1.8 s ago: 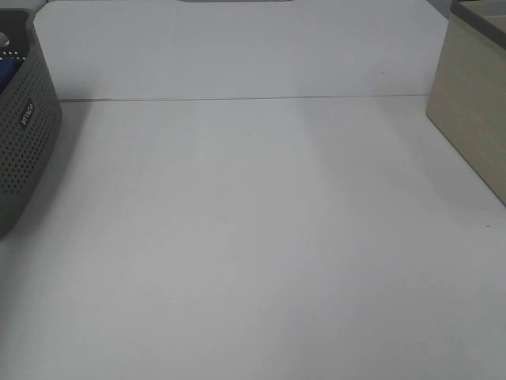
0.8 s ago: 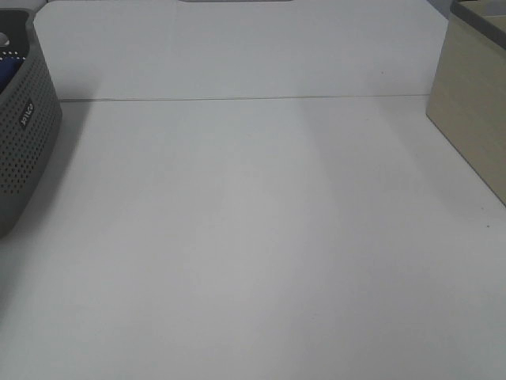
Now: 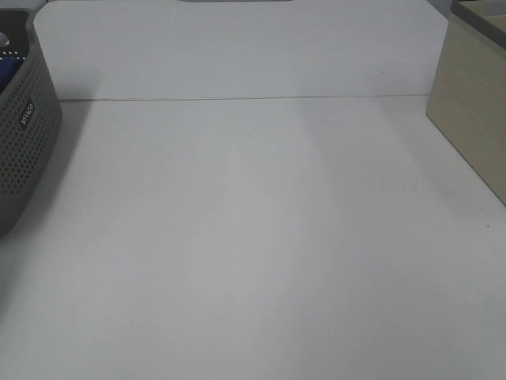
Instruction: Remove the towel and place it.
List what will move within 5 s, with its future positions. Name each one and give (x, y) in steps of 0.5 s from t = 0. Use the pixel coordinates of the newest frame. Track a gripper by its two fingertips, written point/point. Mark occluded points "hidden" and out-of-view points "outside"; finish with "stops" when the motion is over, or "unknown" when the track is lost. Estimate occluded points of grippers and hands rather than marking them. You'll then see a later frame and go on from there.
blue towel: (8, 72) (8, 72) (8, 72) (8, 72) (9, 70) (25, 62) (41, 53) (73, 54) (130, 68) (131, 69) (138, 72)
right gripper: outside outside outside outside outside outside outside outside (383, 125)/(414, 84) (321, 69)/(332, 44) (245, 75)/(257, 43)

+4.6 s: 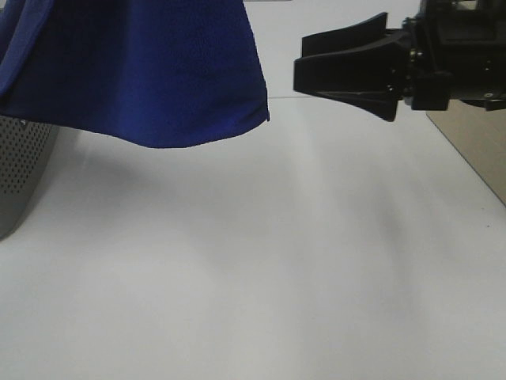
blue towel: (132, 68) (139, 73) (145, 76) (151, 79) (154, 78) (154, 73) (149, 64) (134, 50) (251, 60) (264, 73) (270, 68)
right gripper: (294, 76)/(303, 47) (233, 75)/(246, 42) (228, 86)/(237, 62) (228, 98)/(232, 85) (235, 103)/(235, 96) (257, 105)/(255, 96) (271, 105)/(267, 97) outside outside outside outside

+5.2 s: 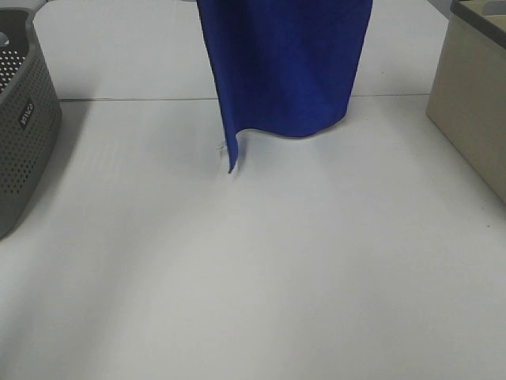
blue towel: (283, 63) (257, 66) (240, 64) (253, 63) (255, 61) (253, 58) (238, 63) (232, 66) (217, 66) (220, 75) (233, 92)

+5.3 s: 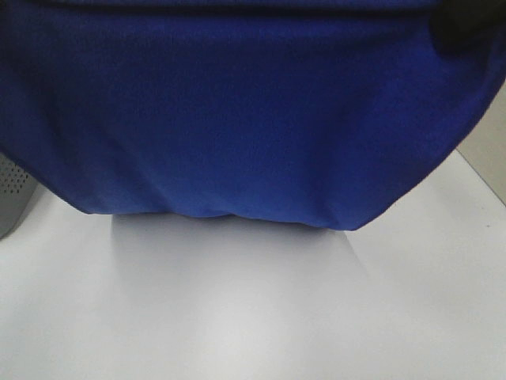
blue towel: (245, 106) (242, 224) (225, 271) (220, 276) (220, 276) (217, 277) (210, 277) (206, 277) stops
left gripper: outside (19, 288)/(30, 271) (23, 366)/(31, 357) outside outside outside outside outside outside (27, 215)/(77, 226) (44, 181)/(91, 189)
right gripper: (433, 36)/(441, 49) (427, 221)/(437, 238) (425, 352)/(434, 364) outside outside outside outside outside outside (384, 200)/(429, 210) (381, 160)/(421, 170)

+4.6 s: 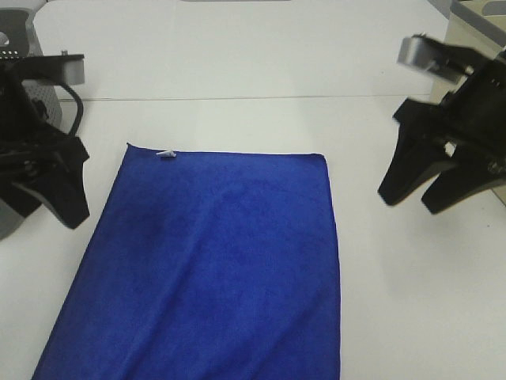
left gripper: (27, 215)/(77, 226) (48, 173)/(94, 180) (69, 137)/(111, 140) (82, 145)/(121, 145) (84, 162)/(121, 160) (86, 170)/(122, 167) (92, 171)/(128, 167) (117, 171)/(152, 169) (136, 170)/(159, 168) (154, 169)/(167, 168) (169, 168)/(174, 167)
right gripper: (384, 200)/(429, 210) (380, 149)/(419, 160) (374, 111)/(408, 122) (355, 148)/(389, 152) (340, 157)/(373, 160) (335, 167)/(368, 168) (327, 168)/(361, 170) (301, 166)/(333, 168) (301, 167)/(324, 168) (301, 168)/(314, 167) (300, 169)/(306, 167)

